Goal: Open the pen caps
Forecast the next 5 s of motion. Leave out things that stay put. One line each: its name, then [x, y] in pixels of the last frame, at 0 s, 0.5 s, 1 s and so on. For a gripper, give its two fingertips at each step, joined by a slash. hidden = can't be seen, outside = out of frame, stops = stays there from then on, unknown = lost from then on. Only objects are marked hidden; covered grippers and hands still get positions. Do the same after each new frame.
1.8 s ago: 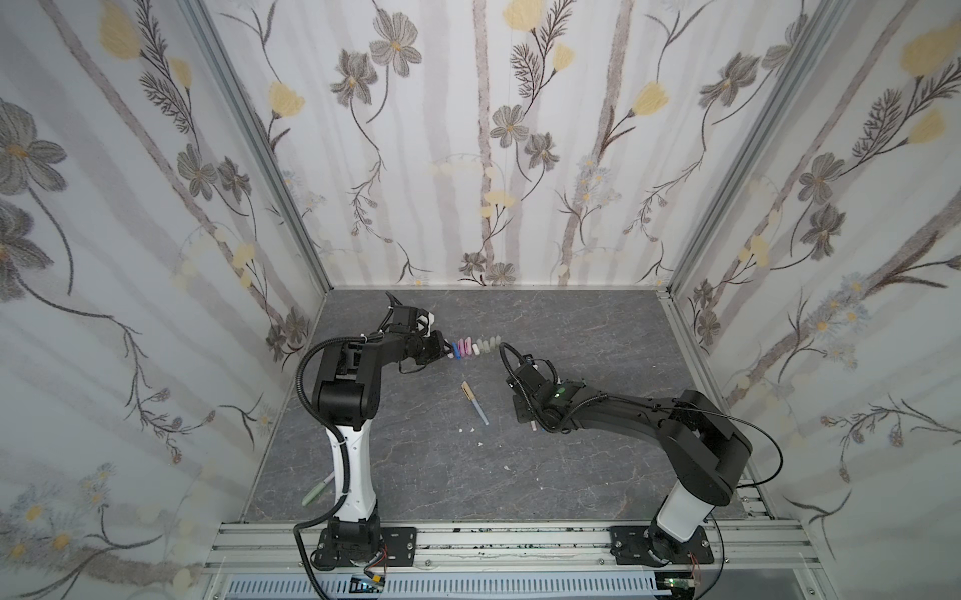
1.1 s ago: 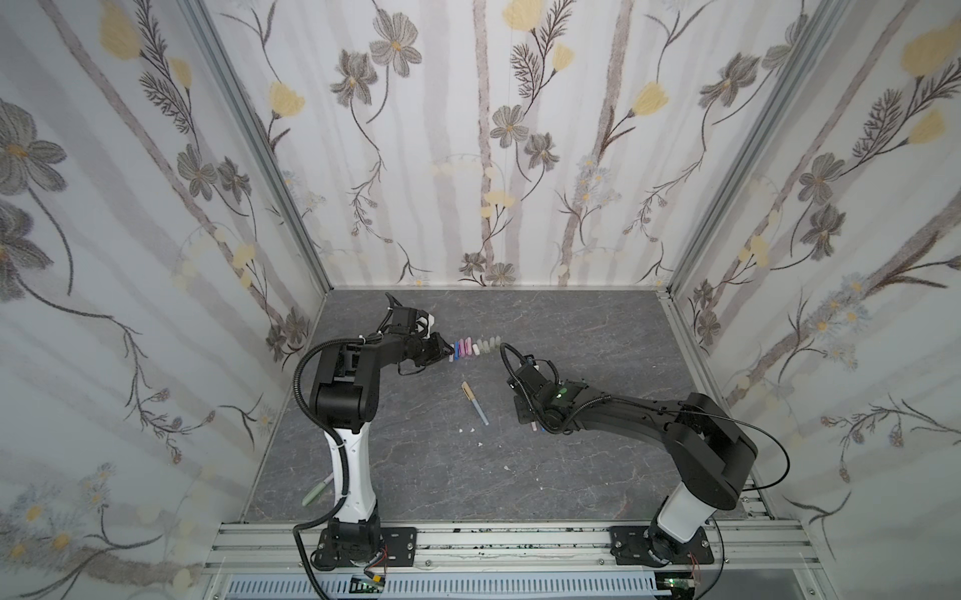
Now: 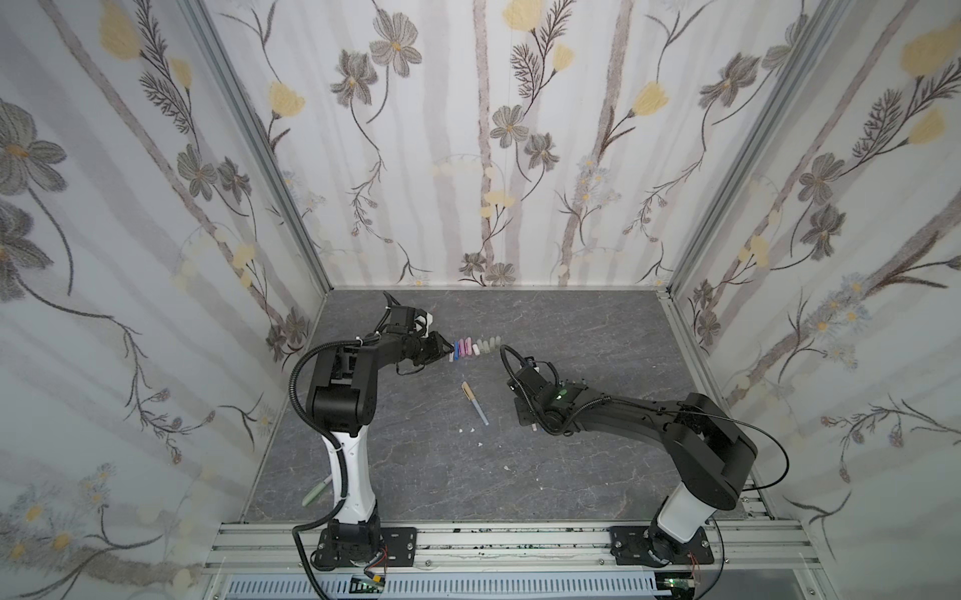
tan pen cap: [467, 390] [467, 390] [467, 390] [467, 390] [470, 392] [475, 394] [514, 357] [515, 358] [515, 358] [513, 356] [510, 351]
grey-blue pen: [478, 406] [478, 406] [478, 406] [478, 406] hidden hidden [524, 379] [526, 379] [524, 379] stops
left gripper: [453, 346]/[452, 352] [453, 342]/[452, 348] [449, 330]/[446, 336] [449, 322]/[446, 330] [445, 319]/[442, 326] [440, 316]/[437, 324] [490, 340]/[488, 348] [517, 351]/[515, 357] stops
right gripper: [520, 411]/[535, 409] [514, 411]/[529, 409] [475, 402]/[488, 397] [470, 406]/[483, 402] [474, 408]/[484, 404] [478, 409]/[485, 406] [520, 378]/[527, 375] [520, 375]/[527, 374] [518, 374]/[526, 372] stops

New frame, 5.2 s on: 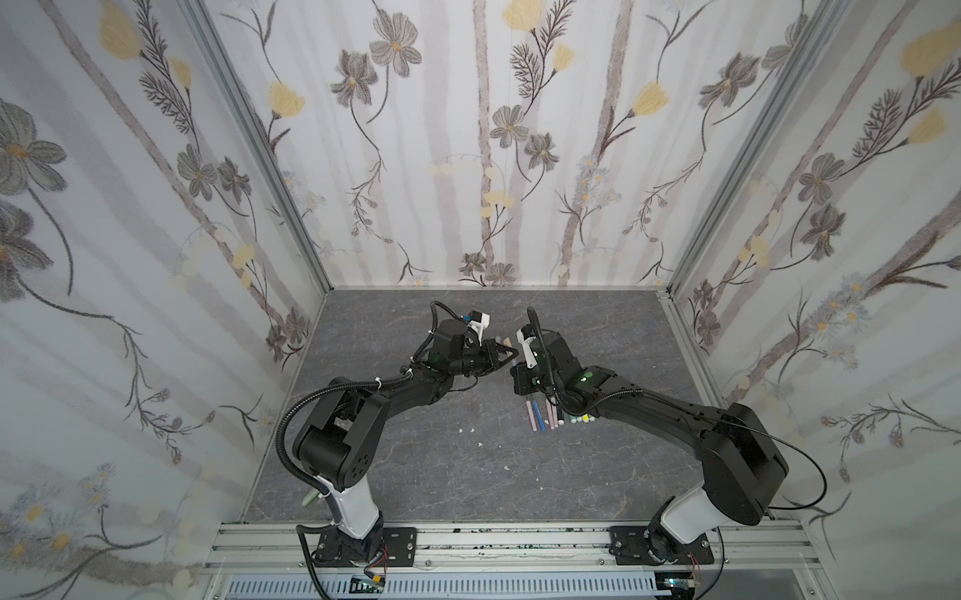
tan pen cap: [509, 348] [508, 348] [508, 353] [504, 363] [499, 374] [502, 365] [504, 358] [504, 355] [505, 354] [504, 350] [491, 345]
grey-blue pen: [518, 372] [518, 372] [517, 378] [514, 387] [510, 396] [513, 387] [514, 379] [514, 376] [515, 376] [515, 376] [515, 385]
right gripper: [510, 371]/[520, 369] [510, 372]/[518, 371] [509, 378]/[517, 376] [507, 386]/[515, 384] [505, 394]/[512, 391] [506, 386]/[514, 383] [507, 379]/[514, 376] [506, 376]/[514, 374] [507, 375]/[515, 373] [507, 374]/[515, 372] [508, 386]/[516, 383]

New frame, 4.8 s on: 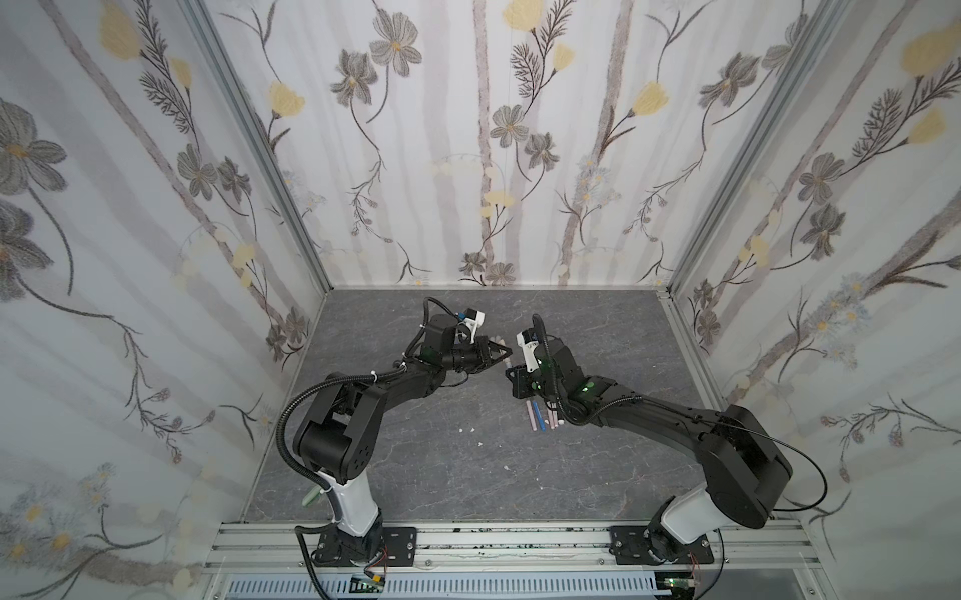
tan pen cap: [503, 349] [474, 339] [457, 339] [447, 348] [442, 354] stops
grey-blue pen: [515, 376] [515, 399] hidden hidden hidden hidden [522, 415] stops
left gripper: [512, 349]/[512, 354] [482, 338]/[482, 341] [463, 337]/[463, 340] [453, 345]/[453, 348] [446, 351]/[446, 354] [446, 352]/[446, 356] [447, 352]/[446, 357] [452, 349]/[449, 357] [437, 318]/[434, 334] [405, 367]/[414, 396] [402, 363]/[411, 393]
right gripper: [506, 375]/[515, 372] [510, 402]/[518, 400] [511, 413]/[518, 411] [509, 414]/[516, 412] [508, 413]/[518, 411] [512, 409]/[527, 406] [521, 403]/[538, 402] [524, 399]/[542, 397] [559, 364]/[580, 364] [628, 394]/[638, 381] [623, 391]/[633, 369]

